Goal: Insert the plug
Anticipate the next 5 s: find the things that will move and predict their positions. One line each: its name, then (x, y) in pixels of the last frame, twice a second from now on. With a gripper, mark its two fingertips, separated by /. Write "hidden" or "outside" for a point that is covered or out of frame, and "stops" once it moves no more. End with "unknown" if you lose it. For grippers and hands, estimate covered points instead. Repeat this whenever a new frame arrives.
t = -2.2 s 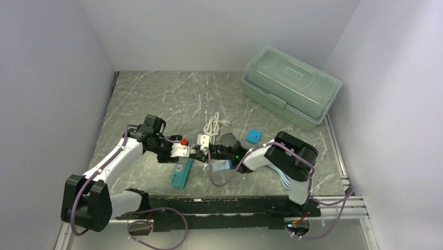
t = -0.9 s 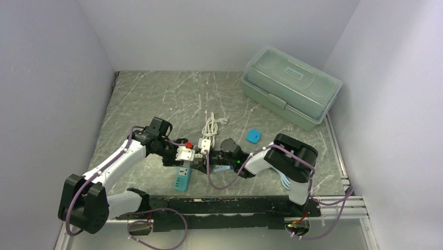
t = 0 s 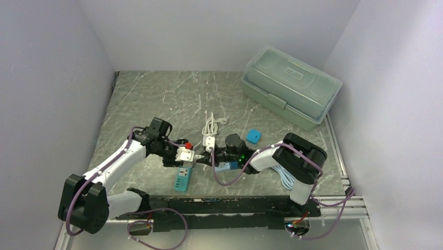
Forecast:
teal power strip with white cube: (184, 171) (184, 171) (184, 171) (184, 171) (179, 162) (175, 157) stops
white charger plug: (199, 157) (199, 157) (199, 157) (199, 157) (195, 149) (191, 144) stops
robot's left gripper: (185, 152)/(182, 165) (185, 153)/(183, 165) (185, 153)/(182, 165) (186, 153)/(183, 165) (178, 141)/(176, 153) (172, 136)/(170, 155) (166, 118)/(171, 137) (154, 102)/(166, 120) (151, 95)/(165, 113) (162, 102)/(172, 124) (168, 105)/(174, 129)
robot's right gripper: (196, 161)/(196, 157) (195, 161)/(195, 157) (193, 160)/(194, 157) (192, 164)/(196, 145) (202, 146)/(212, 127) (232, 120)/(251, 117) (242, 132)/(261, 132) (246, 134)/(260, 134) (246, 134)/(258, 135) (240, 121)/(248, 121) (238, 127)/(255, 126)

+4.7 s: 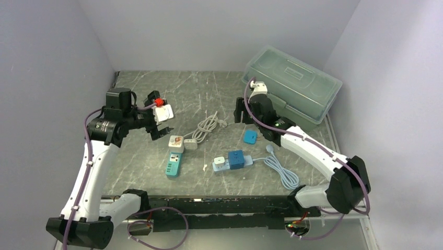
small bright blue plug: (251, 137) (250, 138) (248, 139) hidden hidden (214, 120) (189, 133) (182, 139) stops
robot's left gripper: (167, 105)/(173, 128) (168, 107)/(174, 130) (169, 110)/(174, 133) (169, 111)/(173, 133) (170, 111)/(174, 135) (177, 114)/(175, 135) (181, 126)/(176, 145) (180, 138)/(177, 147) (179, 141)/(179, 143) stops
robot's right gripper: (235, 112)/(250, 112) (241, 133)/(258, 134) (241, 141)/(259, 146) (240, 136)/(255, 139) (241, 135)/(252, 136) (215, 118)/(223, 114) (189, 143)/(192, 136) (183, 146)/(187, 139) (181, 150)/(186, 138) (188, 146)/(195, 125) (184, 146)/(186, 136)

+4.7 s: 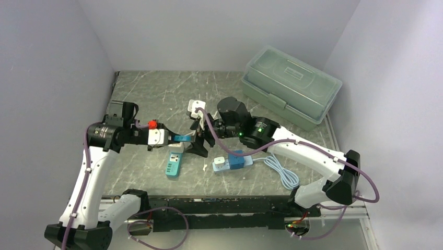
small bright blue plug: (183, 139) (183, 141) (186, 138) (186, 134) (185, 139) (184, 138) (183, 138) (183, 138) (183, 138) (186, 141) (215, 133)
robot's left gripper: (180, 138)/(180, 141) (179, 141)/(179, 147) (180, 135)/(181, 149) (181, 136)/(182, 142) (181, 140)/(181, 141) (182, 137)/(182, 139) (182, 139)/(182, 141) (181, 138)/(181, 141) (181, 139)/(181, 141) (180, 129)/(182, 145) (183, 134)/(185, 150)
robot's right gripper: (185, 150)/(190, 129) (183, 146)/(184, 143) (189, 143)/(190, 140) (188, 139)/(189, 136) (186, 144)/(187, 140) (181, 150)/(183, 133) (182, 150)/(183, 144) (183, 148)/(183, 141) (182, 144)/(183, 140) (184, 148)/(184, 144) (221, 135)/(221, 131)

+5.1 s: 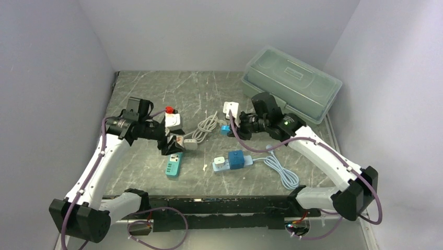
small bright blue plug: (226, 129) (232, 140) (236, 152) stops
robot's left gripper: (184, 134)/(186, 150) (184, 137)/(185, 152) stops
robot's right gripper: (228, 134)/(229, 130) (236, 144)/(235, 141) (237, 155)/(237, 152) stops

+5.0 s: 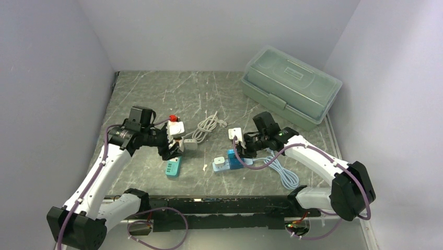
pale blue power strip with blue cube: (232, 163) (232, 163) (232, 163) (232, 163) (232, 163) (231, 163) (228, 162) (225, 162) (221, 162) (218, 162) (217, 162)
coiled pale blue cable: (280, 169) (280, 170) (281, 171) (281, 171) (281, 171) (280, 171) (278, 172) (275, 172) (270, 171) (266, 170) (265, 169)
robot's left gripper: (182, 139)/(184, 154) (185, 137)/(187, 151) (206, 142)/(206, 158) (222, 152)/(222, 167) (222, 157)/(223, 162) (220, 156)/(220, 162) (215, 156)/(215, 161) (215, 155)/(215, 161) (207, 156)/(207, 161) stops
robot's right gripper: (234, 157)/(234, 154) (234, 158)/(234, 155) (235, 160)/(235, 156) (235, 159)/(236, 156) (235, 158)/(236, 154) (232, 156)/(232, 153) (229, 157)/(229, 154) (228, 158)/(228, 155) (225, 158)/(225, 154) (221, 156)/(221, 152) (220, 157)/(219, 154)

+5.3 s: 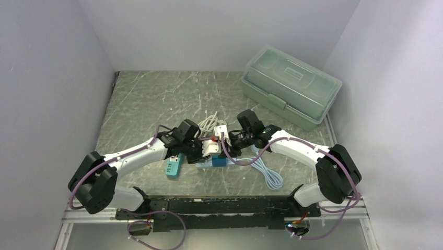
pale blue power strip with blue cube: (216, 162) (213, 162) (211, 162) (209, 162) stops
coiled pale blue cable: (264, 169) (262, 169) (259, 169) (258, 169) stops
robot's left gripper: (204, 155)/(204, 161) (204, 155)/(204, 161) (199, 156)/(199, 161) (196, 156)/(197, 161) (196, 156)/(196, 161) (194, 155)/(194, 161) (195, 141)/(198, 160) (204, 146)/(205, 155) (207, 151)/(207, 155) stops
robot's right gripper: (219, 157)/(218, 154) (218, 157)/(217, 154) (215, 157)/(214, 154) (211, 157)/(211, 154) (211, 158)/(210, 154) (208, 158)/(208, 155) (208, 158)/(207, 154) (208, 158)/(207, 154) (211, 158)/(211, 151) (217, 165)/(218, 147) (215, 158)/(217, 139)

